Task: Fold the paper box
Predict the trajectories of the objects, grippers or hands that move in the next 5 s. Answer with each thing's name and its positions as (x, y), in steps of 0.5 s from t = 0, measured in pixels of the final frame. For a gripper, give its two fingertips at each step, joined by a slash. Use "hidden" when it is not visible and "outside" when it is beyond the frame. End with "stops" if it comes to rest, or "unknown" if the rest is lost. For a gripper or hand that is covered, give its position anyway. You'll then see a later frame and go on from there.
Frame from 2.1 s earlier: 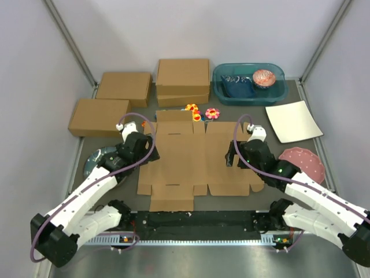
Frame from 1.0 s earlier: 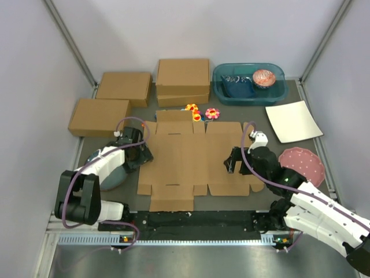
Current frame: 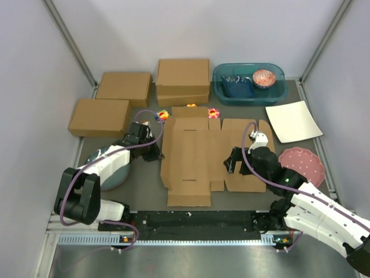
flat cardboard box blank: (210, 156) (209, 137) (222, 140) (227, 142) (227, 147) (227, 147) (223, 141) (198, 104) (206, 119) (222, 132) (229, 142)
robot's left gripper: (163, 156)/(163, 156) (168, 126)/(168, 126) (183, 123)/(183, 123) (174, 109)/(179, 107) (160, 149)/(175, 140) (171, 174)/(183, 162) (183, 160)/(183, 160) (167, 112)/(167, 112) (190, 106)/(190, 106) (188, 103)/(188, 103) (184, 123)/(184, 123)
robot's right gripper: (225, 162)/(243, 161) (227, 148)/(246, 145) (235, 145)/(255, 141) (240, 151)/(260, 147) (236, 155)/(255, 151) (235, 157)/(254, 154) (236, 158)/(255, 154) (249, 145)/(270, 141) (265, 139)/(285, 133) (272, 142)/(292, 137) (266, 147)/(287, 142)

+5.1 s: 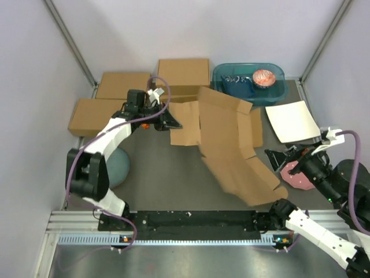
flat cardboard box blank: (230, 144) (231, 160) (231, 160) (220, 161) (208, 162) (196, 165) (183, 175) (182, 175) (182, 175) (191, 178) (207, 184)
robot's left gripper: (182, 126)/(182, 126) (157, 115)/(165, 113) (160, 155)/(171, 150) (175, 149)/(182, 146) (177, 133)/(177, 133) (152, 140)/(152, 140) (148, 137)/(149, 138) (140, 140)/(153, 141) (138, 136)/(150, 135) (148, 138)/(150, 138) (168, 144)/(168, 144)
robot's right gripper: (265, 148)/(286, 143) (252, 153)/(273, 149) (231, 163)/(250, 162) (230, 162)/(248, 160) (229, 161)/(248, 159) (227, 163)/(244, 159) (226, 166)/(244, 162) (219, 152)/(238, 148) (214, 151)/(232, 146) (219, 152)/(237, 147) (217, 148)/(236, 142)

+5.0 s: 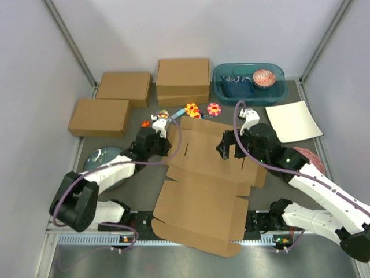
flat cardboard box blank: (208, 184) (205, 188) (206, 188) (206, 188) (204, 189) (193, 191) (191, 196) (191, 196) (191, 198) stops
robot's left gripper: (170, 145)/(170, 145) (170, 147)/(170, 147) (172, 148)/(172, 148) (172, 148)/(172, 148) (170, 149)/(171, 149) (157, 135)/(170, 139) (166, 126)/(177, 130) (177, 126)/(186, 132) (185, 134)/(185, 134) (187, 139)/(188, 139) (168, 138)/(179, 137)
robot's right gripper: (217, 147)/(236, 142) (213, 137)/(232, 128) (203, 128)/(219, 114) (203, 133)/(214, 123) (206, 134)/(207, 133) (205, 135)/(205, 135) (204, 140)/(204, 140) (203, 140)/(203, 140) (203, 140)/(203, 140) (202, 142)/(202, 142) (201, 142)/(201, 142)

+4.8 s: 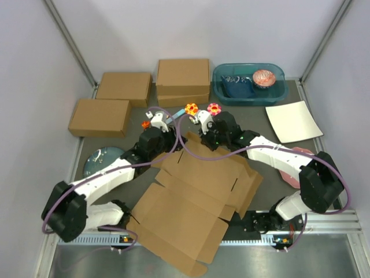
flat cardboard box blank: (191, 200) (191, 200) (190, 201) (190, 201) (195, 193) (201, 176) (206, 183) (208, 186) (209, 188) (209, 189) (210, 193)
robot's left gripper: (179, 139)/(186, 138) (154, 157)/(168, 154) (149, 180)/(162, 177) (164, 179)/(167, 179) (168, 174)/(179, 174) (170, 164)/(183, 164) (161, 157)/(174, 155) (159, 145)/(176, 144) (167, 137)/(182, 138) (184, 142)/(185, 143) (184, 149)/(184, 149)
robot's right gripper: (201, 142)/(201, 142) (200, 143)/(200, 143) (200, 144)/(200, 144) (200, 144)/(200, 144) (199, 143)/(199, 142) (210, 129)/(210, 129) (211, 142)/(211, 142) (213, 144)/(213, 144) (215, 145)/(215, 145) (215, 145)/(215, 145) (218, 145)/(218, 145)

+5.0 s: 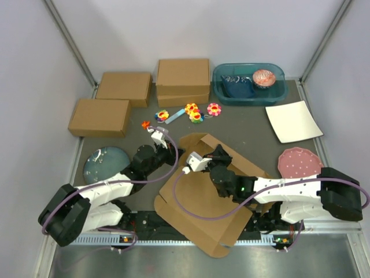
robot's left gripper: (185, 149)/(185, 149) (189, 155)/(189, 155) (194, 156)/(194, 156) (196, 164)/(200, 166) (180, 162)/(185, 164) (158, 144)/(167, 143) (182, 142)/(192, 144) (188, 152)/(197, 158) (185, 149)/(195, 157) (165, 138)/(178, 143) (178, 141)/(191, 144)

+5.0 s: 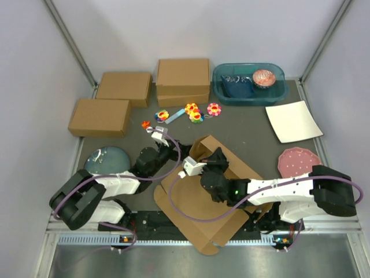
flat cardboard box blank: (209, 193) (210, 193) (210, 193) (210, 193) (209, 193) (208, 193) (208, 192) (207, 187) (209, 182) (210, 177) (208, 179)
robot's left gripper: (179, 140)/(193, 144) (187, 142)/(198, 149) (191, 147)/(201, 155) (195, 146)/(206, 153) (202, 141)/(209, 147) (206, 144)/(206, 144) (206, 142)/(206, 142) (199, 139)/(199, 139) (184, 141)/(184, 141) (174, 142)/(174, 142) (174, 143)/(174, 143)
robot's right gripper: (218, 148)/(218, 148) (218, 148)/(218, 148) (218, 148)/(218, 148) (218, 149)/(218, 149) (218, 149)/(218, 149) (217, 149)/(217, 149) (209, 160)/(218, 143) (213, 155)/(232, 137) (219, 143)/(243, 137) (240, 139)/(263, 140) (248, 144)/(260, 145)

